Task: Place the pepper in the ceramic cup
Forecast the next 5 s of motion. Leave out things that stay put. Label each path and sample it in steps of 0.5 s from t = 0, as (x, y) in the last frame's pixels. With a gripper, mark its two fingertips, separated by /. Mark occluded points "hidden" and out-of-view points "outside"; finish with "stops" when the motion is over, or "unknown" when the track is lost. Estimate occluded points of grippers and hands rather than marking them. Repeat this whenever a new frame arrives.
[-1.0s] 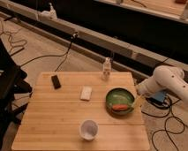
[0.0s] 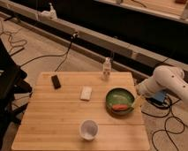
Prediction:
red pepper: (120, 108) (120, 108) (120, 108) (120, 108) (120, 108) (120, 108) (120, 108) (120, 108) (121, 106) (122, 101) (121, 93)
robot's right gripper: (133, 107)/(136, 89) (133, 107)/(136, 89) (133, 107)/(136, 89) (127, 100)/(130, 83) (118, 100)/(121, 83) (117, 103)/(119, 87) (120, 106)/(121, 89) (122, 109)/(125, 94) (119, 109)/(121, 99) (121, 102)/(121, 100) (121, 92)/(121, 91)

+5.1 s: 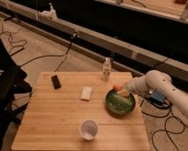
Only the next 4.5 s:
red pepper: (120, 91) (114, 88) (102, 89) (98, 90) (100, 91) (96, 101) (89, 115) (85, 121) stops
robot's right gripper: (120, 90)/(120, 89) (113, 88)/(114, 87) (98, 91)/(99, 89) (98, 91)/(98, 90) (101, 91)/(102, 90) (97, 102)/(97, 101) (89, 120)/(89, 118) (85, 126)/(85, 117) (86, 133)/(87, 110) (87, 135)/(88, 111)

